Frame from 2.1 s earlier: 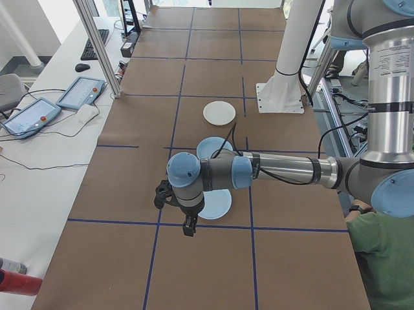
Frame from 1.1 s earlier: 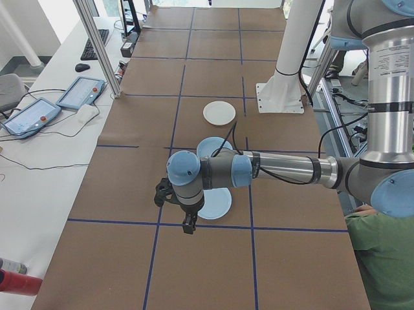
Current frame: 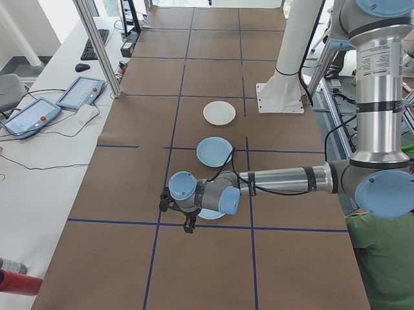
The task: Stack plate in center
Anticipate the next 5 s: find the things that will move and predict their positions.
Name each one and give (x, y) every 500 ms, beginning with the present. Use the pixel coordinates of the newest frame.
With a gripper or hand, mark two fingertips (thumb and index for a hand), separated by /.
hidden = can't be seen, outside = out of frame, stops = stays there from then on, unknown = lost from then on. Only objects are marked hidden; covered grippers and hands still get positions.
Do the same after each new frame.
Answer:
light blue plate: (212, 202) (212, 200) (212, 198) (212, 196) (213, 182) (214, 168) (215, 154) stops
black robot gripper: (186, 231)/(191, 232) (191, 230)/(196, 231) (197, 229)/(201, 230) (202, 227)/(206, 228) (202, 214)/(206, 215) (201, 201)/(206, 201) (201, 187)/(205, 188) (202, 178)/(207, 178) (205, 169)/(209, 170) (206, 163)/(210, 164) (206, 161)/(210, 162)

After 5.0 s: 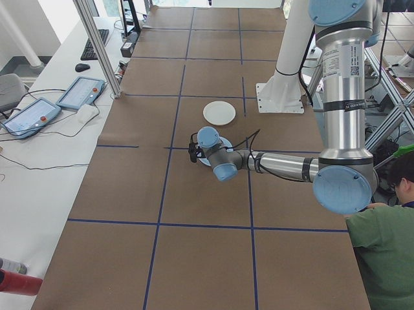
cream white plate: (219, 113) (219, 113) (219, 113) (219, 113) (219, 113) (219, 113) (220, 112) (220, 112) (221, 111) (218, 120) (217, 129)
black robot gripper: (206, 162)/(210, 163) (209, 147)/(214, 148) (213, 132)/(217, 133) (216, 121)/(220, 122) (217, 123)/(222, 123) (217, 123)/(222, 123) (217, 122)/(222, 123) (217, 121)/(222, 122) (217, 121)/(222, 121) (213, 129)/(217, 130) (209, 139)/(213, 139)
human hand on the right: outside outside outside outside outside (356, 211)/(351, 209) (358, 210)/(352, 209) (361, 209)/(355, 208) (364, 209)/(357, 207) (366, 200)/(361, 199) (368, 195)/(363, 194)

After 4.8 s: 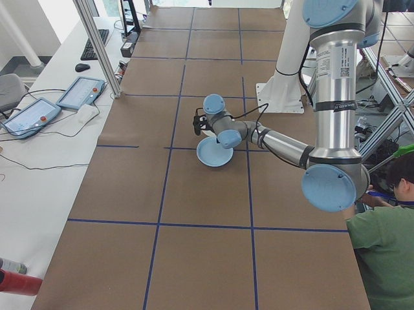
cream white plate: (217, 126) (217, 135) (217, 143) (216, 148) stops
black robot gripper: (210, 135)/(214, 136) (207, 146)/(212, 147) (205, 157)/(210, 158) (204, 163)/(209, 163) (204, 162)/(208, 163) (195, 180)/(200, 182) (186, 202)/(191, 203) (179, 219)/(185, 221) (178, 229)/(184, 230) (178, 234)/(184, 236) (179, 234)/(185, 236)

